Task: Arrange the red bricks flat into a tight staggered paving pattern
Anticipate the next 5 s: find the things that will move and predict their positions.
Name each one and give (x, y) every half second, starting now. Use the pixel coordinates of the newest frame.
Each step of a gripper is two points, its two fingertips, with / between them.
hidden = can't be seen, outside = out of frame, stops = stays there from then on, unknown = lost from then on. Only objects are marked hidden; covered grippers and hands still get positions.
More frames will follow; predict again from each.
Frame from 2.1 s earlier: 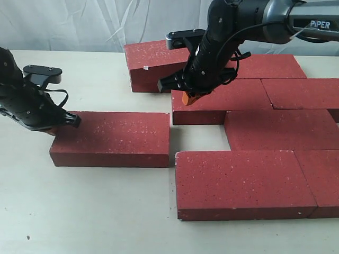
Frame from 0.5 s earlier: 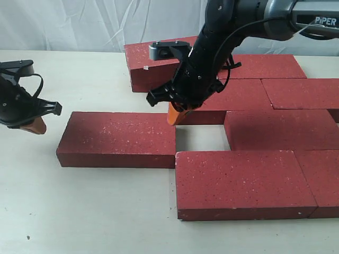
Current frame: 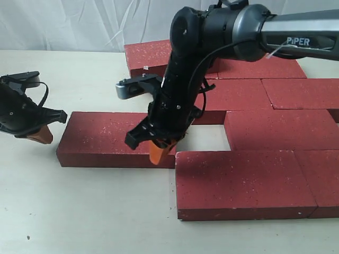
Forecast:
red brick: (118, 139) (121, 137) (123, 135) (123, 135) (130, 137) (138, 138) (147, 139) (160, 138) (178, 138) stops
robot's left gripper: (50, 141)/(51, 141) (53, 139)/(54, 139) (55, 139)/(55, 139) (55, 138)/(55, 138) (57, 138)/(57, 138) (80, 148)/(80, 148) (92, 157)/(92, 157) (103, 152)/(103, 152) (120, 149)/(121, 149) (110, 147)/(110, 147) (90, 118)/(90, 118)
robot's right gripper: (153, 163)/(153, 163) (147, 165)/(147, 165) (154, 163)/(154, 163) (164, 160)/(164, 160) (154, 124)/(154, 124) (156, 106)/(156, 106) (159, 105)/(159, 105) (157, 105)/(157, 105) (156, 103)/(156, 103) (156, 103)/(156, 103) (192, 82)/(192, 82)

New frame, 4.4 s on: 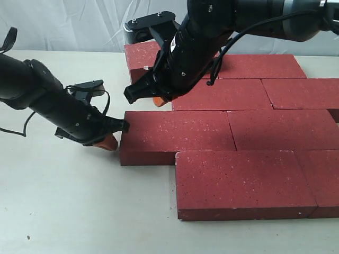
red brick with white chip: (172, 59) (172, 59) (172, 59) (172, 59) (172, 59) (162, 58) (150, 57) (125, 61) (90, 75) (75, 82) (72, 87)
robot's left gripper: (116, 148)/(116, 148) (90, 125)/(91, 125) (94, 81)/(94, 81) (102, 54)/(102, 54) (105, 47)/(105, 47) (115, 57)/(116, 57) (117, 59)/(117, 59) (81, 54)/(82, 53) (47, 70)/(47, 70) (29, 78)/(29, 78) (26, 84)/(26, 84)
robot's right gripper: (156, 103)/(156, 103) (179, 88)/(179, 88) (231, 67)/(231, 67) (241, 53)/(241, 53) (227, 37)/(227, 37) (221, 49)/(221, 49) (209, 53)/(209, 53) (176, 63)/(176, 63) (137, 78)/(137, 78) (121, 79)/(121, 79) (120, 84)/(120, 84)

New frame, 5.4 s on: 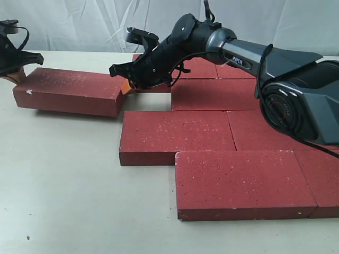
red brick with white chip: (71, 92) (72, 100) (75, 100) (77, 100) (79, 99) (79, 99) (79, 99) (79, 99) (80, 99) (83, 99) (100, 99)
robot's left gripper: (26, 84)/(26, 84) (13, 88)/(14, 88) (26, 89)/(26, 89) (35, 87)/(35, 87) (9, 78)/(10, 78) (21, 98)/(22, 98) (27, 96)/(27, 96) (27, 96)/(28, 96) (28, 95)/(29, 95) (37, 100)/(37, 100) (56, 99)/(56, 99)
robot's right gripper: (121, 91)/(121, 91) (129, 97)/(129, 97) (147, 69)/(147, 69) (148, 70)/(148, 70) (131, 83)/(131, 83) (103, 109)/(103, 109) (106, 116)/(106, 116) (110, 119)/(110, 119) (114, 116)/(114, 116) (101, 96)/(101, 96) (122, 71)/(122, 71)

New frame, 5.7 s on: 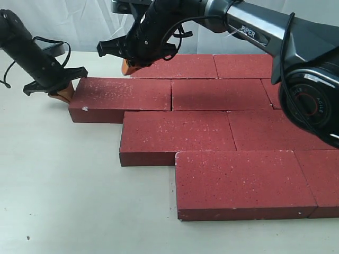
robot's left gripper: (76, 103)/(77, 103) (77, 106)/(77, 106) (63, 96)/(63, 95) (37, 52)/(37, 52) (38, 50)/(38, 50) (23, 62)/(24, 62) (18, 57)/(18, 57) stops
robot's right gripper: (124, 72)/(124, 72) (124, 72)/(124, 72) (125, 72)/(125, 72) (135, 89)/(135, 89) (136, 93)/(136, 93) (140, 77)/(140, 77) (197, 88)/(197, 88) (278, 93)/(278, 93) outside outside outside

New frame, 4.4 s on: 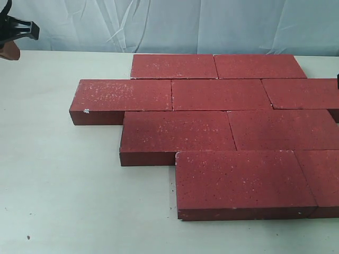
robot's left gripper: (18, 56)/(18, 56) (18, 56)/(18, 56) (18, 56)/(18, 56) (17, 56)/(18, 56) (17, 55)/(18, 55) (17, 53)/(18, 53) (17, 53)/(18, 53) (17, 53)/(17, 53) outside outside outside

